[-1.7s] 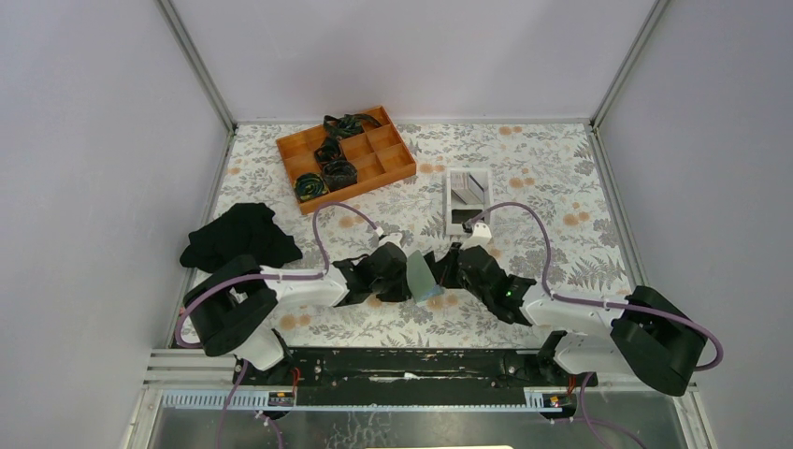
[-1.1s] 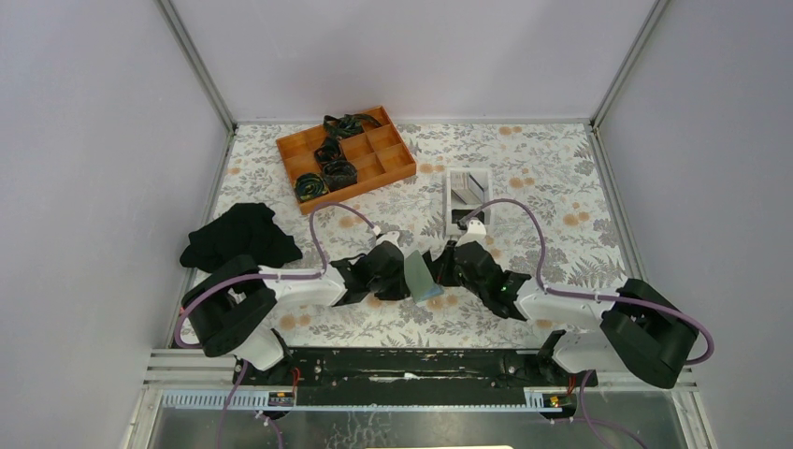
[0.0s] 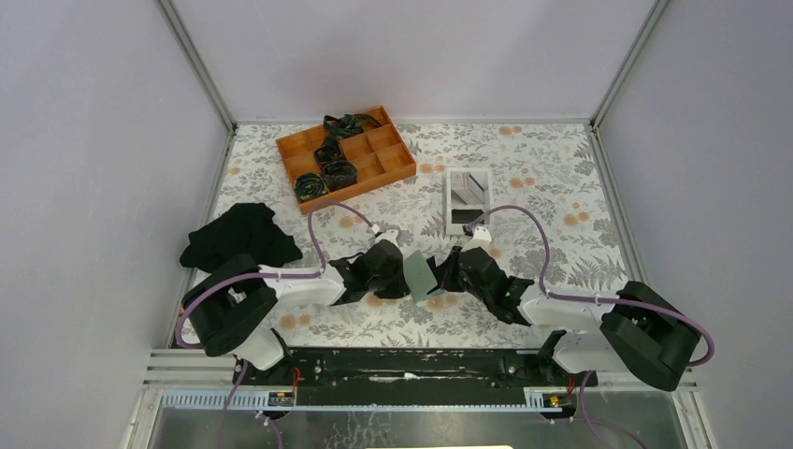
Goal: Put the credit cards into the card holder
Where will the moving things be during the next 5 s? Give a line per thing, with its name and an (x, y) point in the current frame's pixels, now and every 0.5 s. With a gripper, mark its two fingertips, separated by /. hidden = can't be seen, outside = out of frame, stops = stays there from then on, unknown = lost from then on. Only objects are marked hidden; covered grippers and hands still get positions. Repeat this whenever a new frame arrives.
green and blue card holder: (423, 277) (422, 274) (421, 271) (425, 269) (428, 268) (425, 268) (417, 269) (409, 268) stops
black credit card: (435, 274) (435, 271) (436, 269) (429, 262) (424, 260) (421, 263) (413, 263) (406, 265) stops
robot's left gripper: (408, 290)/(408, 290) (405, 284)/(405, 284) (405, 278)/(405, 278) (413, 269)/(413, 269) (414, 269)/(414, 269) (408, 271)/(408, 271) (388, 276)/(388, 276) (357, 277)/(357, 277) (382, 251)/(382, 251) (389, 259)/(389, 259) (380, 274)/(380, 274)
robot's right gripper: (434, 270)/(434, 270) (439, 268)/(439, 268) (433, 268)/(433, 268) (429, 258)/(429, 258) (428, 258)/(428, 258) (424, 253)/(424, 253) (415, 264)/(415, 264) (405, 262)/(405, 262) stops

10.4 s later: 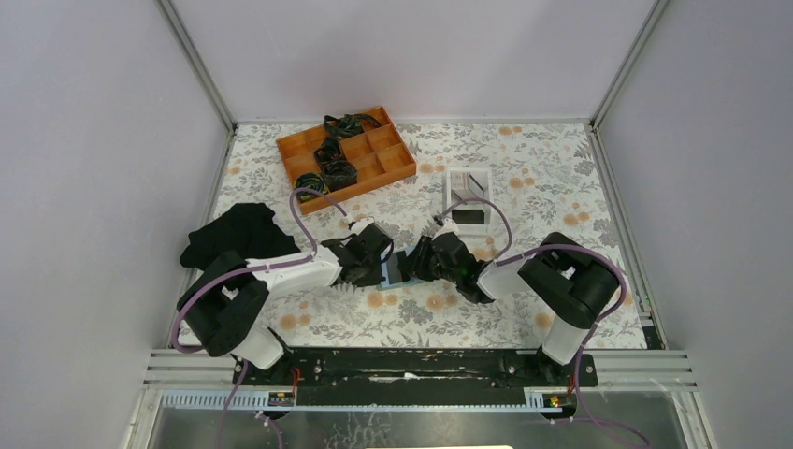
robot's left gripper: (378, 281)/(378, 281) (378, 281)/(378, 281) (379, 280)/(379, 280) (380, 279)/(380, 279) (379, 279)/(379, 279) (377, 279)/(377, 279) (376, 278)/(376, 278) (376, 277)/(376, 277) (373, 273)/(373, 273) (370, 267)/(370, 267) (370, 263)/(370, 263)
robot's right gripper: (400, 265)/(404, 266) (393, 265)/(405, 266) (386, 264)/(401, 263) (383, 265)/(400, 263) (381, 268)/(400, 264) (382, 270)/(398, 266) (376, 271)/(399, 266) (384, 275)/(407, 269) (388, 251)/(412, 246) (425, 185)/(447, 185) (453, 174)/(475, 176)

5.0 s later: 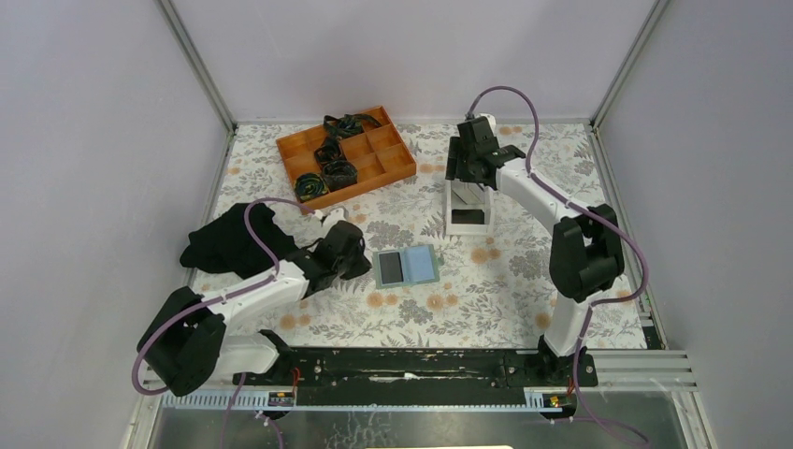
white credit card: (470, 189) (470, 189) (470, 189) (470, 189) (470, 189) (470, 189) (470, 189) (469, 188) (459, 202) (435, 241) (425, 252)
robot's left gripper: (370, 263)/(370, 263) (372, 261)/(372, 261) (372, 262)/(372, 262) (372, 262)/(372, 262) (373, 262)/(373, 262) (374, 262)/(374, 262) (375, 261)/(375, 261) (387, 247)/(389, 246) (403, 224)/(414, 222) (415, 223)/(424, 224) (418, 234)/(422, 235)
robot's right gripper: (452, 174)/(475, 176) (462, 181)/(483, 184) (463, 181)/(470, 183) (463, 181)/(470, 183) (463, 180)/(469, 182) (466, 172)/(469, 173) (481, 177)/(481, 177) (492, 164)/(492, 164) (468, 204)/(468, 204) (449, 238)/(449, 238) (440, 240)/(440, 240)

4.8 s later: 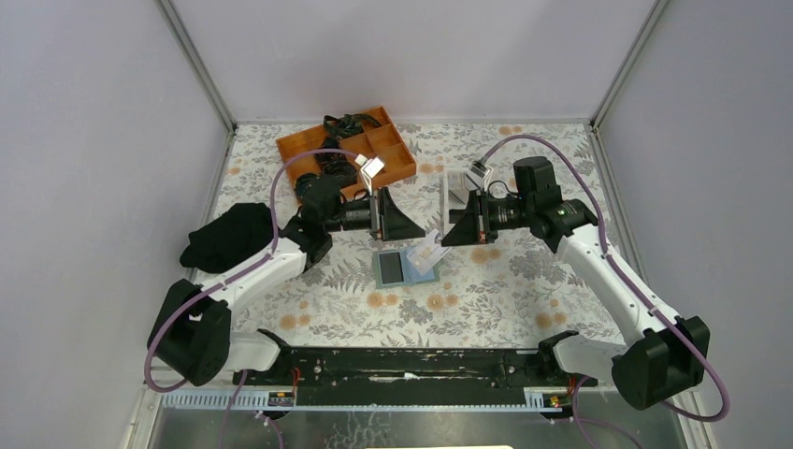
white credit card: (426, 253) (422, 250) (416, 247) (396, 237) (388, 255) (392, 266) (396, 265) stops
robot's left gripper: (419, 228)/(425, 230) (419, 239)/(421, 239) (419, 243)/(419, 243) (395, 234)/(395, 234) (390, 252)/(390, 252) (392, 265)/(392, 265) (396, 264)/(396, 264) stops
robot's right gripper: (443, 243)/(443, 243) (437, 239)/(437, 239) (433, 238)/(433, 238) (432, 234)/(444, 237) (439, 246)/(441, 246) (442, 259)/(442, 259) stops

